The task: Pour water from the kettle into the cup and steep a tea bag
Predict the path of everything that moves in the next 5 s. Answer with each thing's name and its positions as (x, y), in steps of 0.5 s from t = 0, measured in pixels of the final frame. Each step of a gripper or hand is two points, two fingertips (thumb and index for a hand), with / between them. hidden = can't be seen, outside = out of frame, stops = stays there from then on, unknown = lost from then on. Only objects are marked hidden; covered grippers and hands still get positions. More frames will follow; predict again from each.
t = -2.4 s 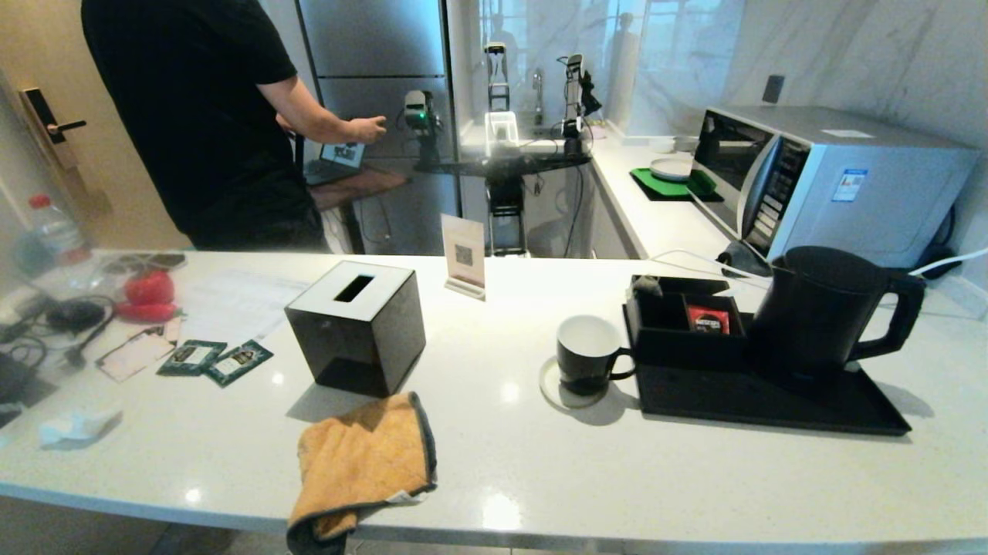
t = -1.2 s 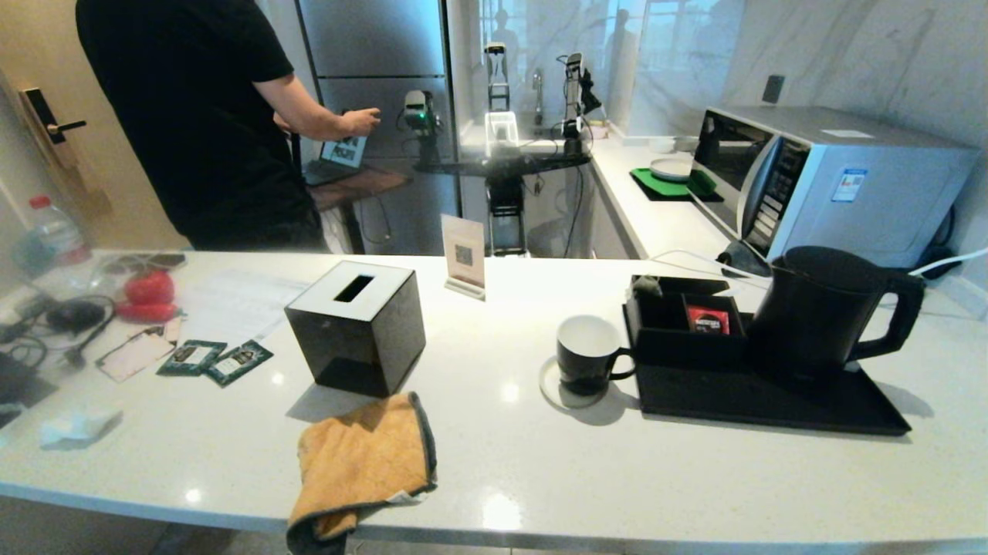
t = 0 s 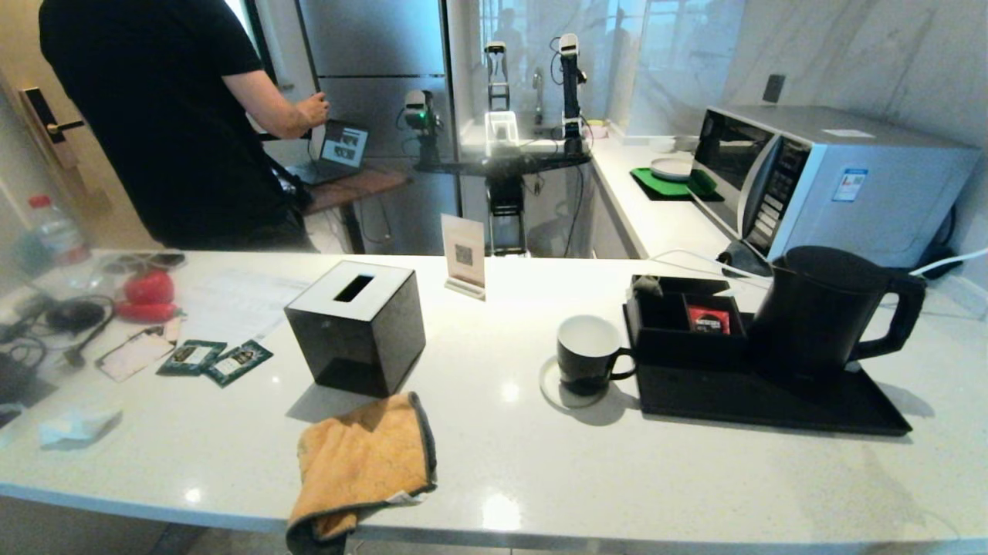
hand on the right: (321, 96)/(327, 103) (307, 119)/(313, 127) (306, 138)/(311, 149) (309, 147)/(314, 156) (310, 148)/(316, 157) (317, 147)/(322, 155) (298, 204)/(292, 222) (304, 172)/(306, 187) (310, 140)/(320, 151) (304, 145)/(312, 154) (303, 145)/(310, 156)
robot's right gripper: outside (917, 370)/outside (894, 334)/(978, 348) (880, 322)/(964, 337) (872, 310)/(955, 321) (868, 303)/(949, 313) (865, 295)/(944, 305) (861, 294)/(940, 303) (859, 288)/(937, 297) (877, 290)/(914, 294) (881, 290)/(899, 292)

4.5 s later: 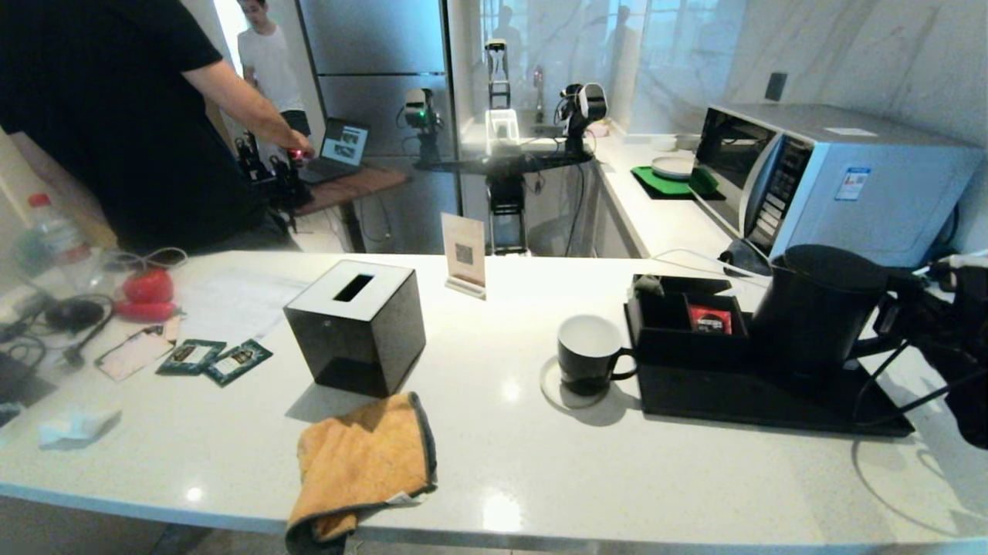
black electric kettle: (824, 311) (827, 310) (833, 309) (838, 309) (843, 309) (845, 318) (841, 327) (821, 337) (795, 348) (765, 343) (731, 334)
hand on the right: (304, 145)/(312, 154) (303, 145)/(310, 156) (293, 157)/(296, 169) (283, 169)/(280, 183) (274, 181)/(267, 196) (269, 185)/(262, 200) (249, 188)/(247, 205) (187, 188)/(202, 213) stops
robot's right gripper: (876, 290)/(915, 294) (881, 290)/(899, 292) (879, 286)/(898, 288) (890, 274)/(910, 276) (907, 273)/(928, 275) (923, 276)/(945, 279) (907, 279)/(930, 280) (878, 280)/(901, 279) (840, 281)/(862, 277) (821, 281)/(842, 276) (782, 268)/(803, 263)

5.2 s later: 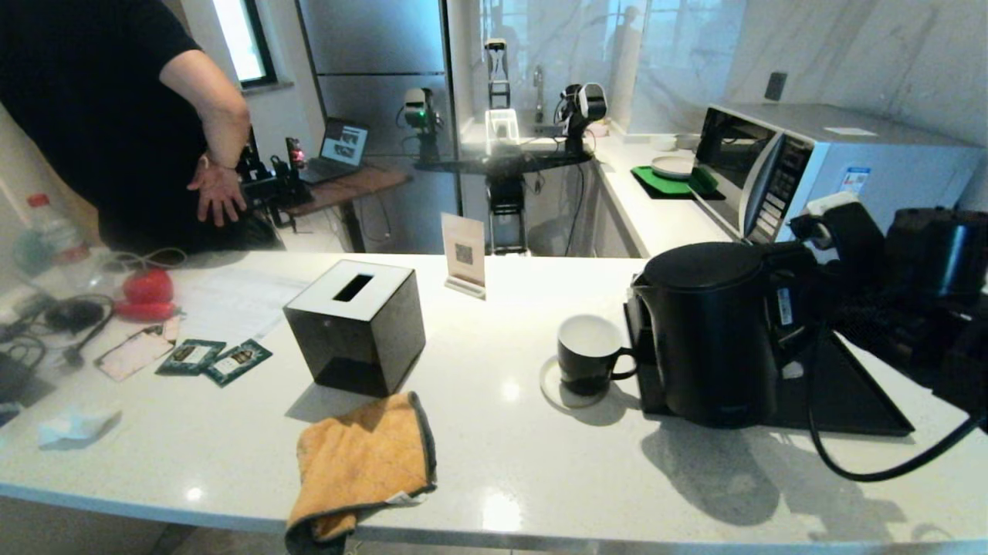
black electric kettle: (716, 331) (713, 333) (708, 332) (702, 328) stops
hand on the right: (188, 188)/(201, 220) (152, 227)/(149, 254) (157, 239)/(152, 260) stops
robot's right gripper: (776, 268)/(797, 263) (769, 268)/(789, 261) (756, 262)/(775, 254) (744, 258)/(762, 248) (738, 253)/(755, 242) (731, 252)/(747, 240) (725, 253)/(740, 240) (720, 240)/(735, 227) (717, 239)/(731, 226) stops

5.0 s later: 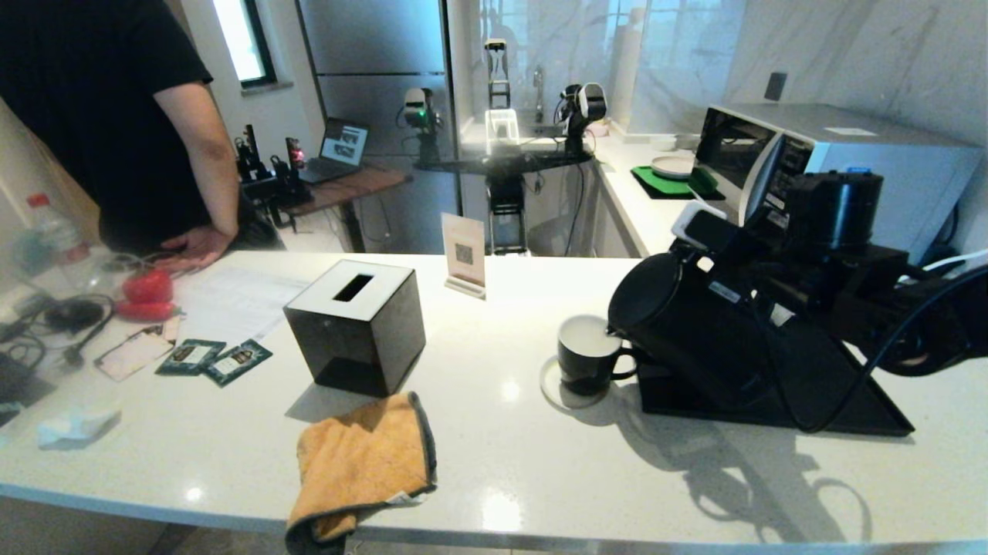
hand on the right: (162, 244)/(156, 262) (193, 234)/(195, 251) (225, 224)/(234, 239) (249, 199)/(257, 214) (266, 162)/(264, 180) (287, 182)/(292, 198) (283, 214)/(295, 225) (250, 216)/(263, 225) (216, 219)/(232, 225) (208, 222)/(222, 234) (201, 225)/(212, 244)
robot's right gripper: (714, 241)/(725, 227) (711, 241)/(721, 227) (707, 232)/(717, 218) (703, 227)/(713, 212) (700, 226)/(710, 211) (699, 225)/(709, 211) (699, 228)/(708, 213) (697, 230)/(706, 215) (698, 231)/(707, 216) (702, 226)/(712, 212) (708, 232)/(720, 218)

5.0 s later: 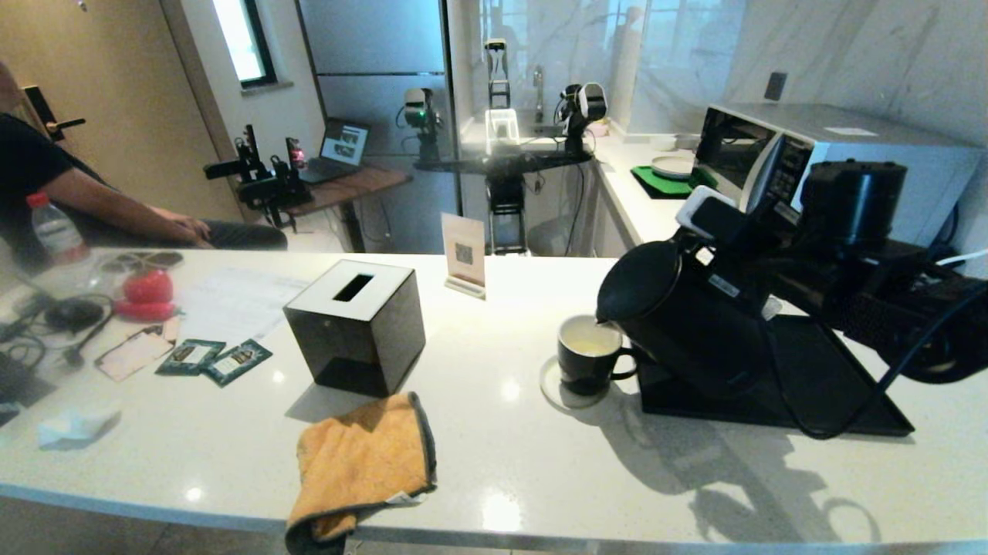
black electric kettle: (687, 316) (719, 312) (751, 308) (798, 309) (859, 317) (879, 319) (868, 318) (857, 318) (849, 316) (842, 315) (835, 318)
hand on the left: (191, 222)/(207, 230) (130, 172)/(140, 172) (69, 123)/(74, 114) (29, 90)/(30, 76) (34, 93)/(34, 77) (48, 96)/(44, 82) (73, 92)/(56, 88) (98, 89)/(67, 94) (98, 89)/(60, 92) (88, 89)/(46, 86) (111, 88)/(71, 85)
robot's right gripper: (708, 232)/(720, 218) (718, 235)/(732, 223) (776, 228)/(793, 217) (861, 244)/(884, 238) (960, 276)/(986, 276) (970, 288)/outside (945, 295)/(969, 298) (930, 297)/(953, 301) (922, 297)/(943, 301) (916, 298)/(937, 303) (908, 302)/(929, 307)

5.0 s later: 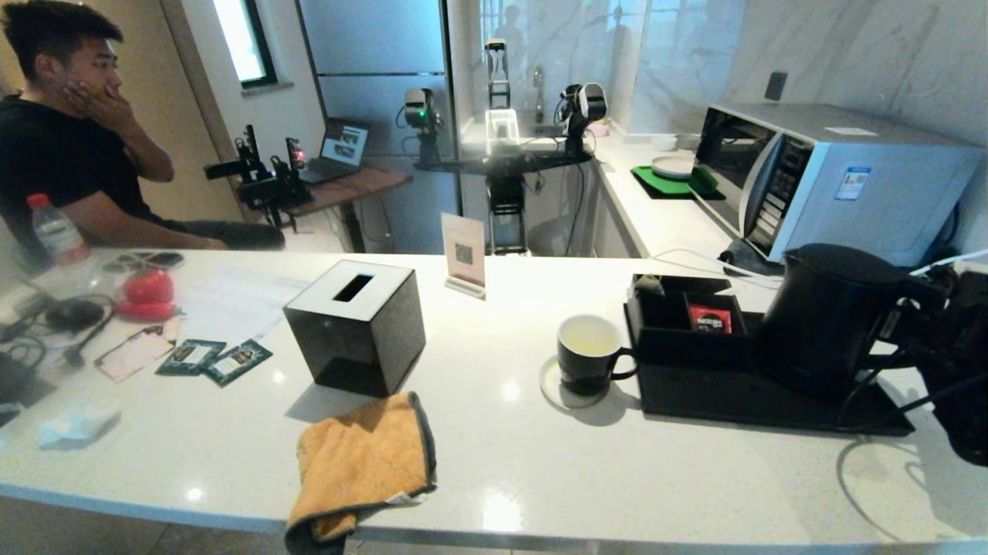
hand on the right: (212, 239)/(225, 247) (212, 239)/(225, 248) (214, 239)/(228, 248) (217, 239)/(231, 247) (220, 239)/(234, 247) (222, 239)/(237, 247) (224, 239)/(239, 247) (217, 242)/(232, 249) (217, 247)/(232, 253) (228, 248)/(243, 255) (233, 248)/(247, 256)
hand on the left: (111, 88)/(71, 85) (117, 89)/(94, 83) (166, 118)/(156, 113) (218, 148)/(220, 145) (262, 176)/(276, 175) (259, 182)/(273, 183) stops
robot's right gripper: (908, 302)/(929, 307) (901, 303)/(921, 308) (875, 299)/(932, 312) (868, 301)/(944, 315) (880, 314)/(969, 331) (896, 342)/outside (932, 364)/(982, 373) (953, 405)/(955, 405) (889, 394)/(891, 394) (774, 316)/(776, 316) (721, 261)/(722, 260)

